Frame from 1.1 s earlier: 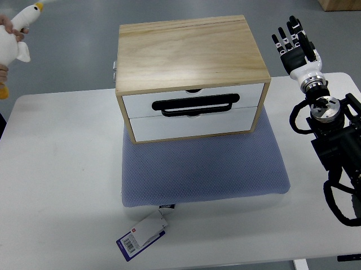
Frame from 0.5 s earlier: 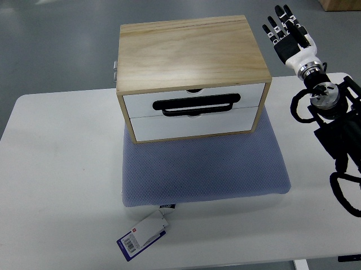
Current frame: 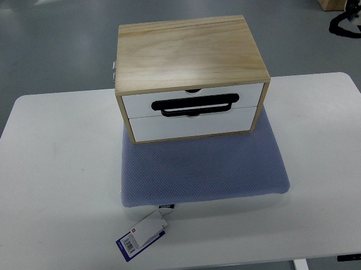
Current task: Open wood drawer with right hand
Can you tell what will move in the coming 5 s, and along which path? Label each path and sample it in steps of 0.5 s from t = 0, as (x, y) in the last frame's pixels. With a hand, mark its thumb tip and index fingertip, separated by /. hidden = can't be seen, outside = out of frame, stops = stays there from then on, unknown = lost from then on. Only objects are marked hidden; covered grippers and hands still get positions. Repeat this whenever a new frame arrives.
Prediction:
white-front wooden drawer with black handle: (193, 101) (193, 101) (193, 101) (193, 101) (193, 101) (193, 101) (194, 103) (196, 108) (198, 115) stops
right robot hand: outside (187, 74)/(156, 33) (196, 110)/(164, 75) (199, 128)/(173, 93) (202, 136)/(180, 102) (211, 139)/(188, 108) (217, 143)/(194, 113) (223, 153)/(198, 124) (231, 167)/(200, 140) (236, 171)/(200, 144) (238, 166)/(202, 141)

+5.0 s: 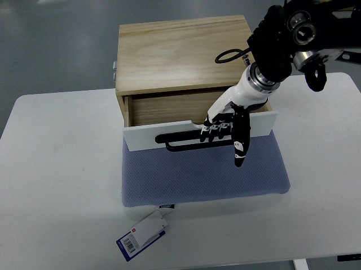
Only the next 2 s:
right robot hand: (238, 166)/(202, 141) (219, 100)/(184, 66) (231, 48)/(202, 16) (290, 19)/(277, 6) (325, 2)/(323, 0)

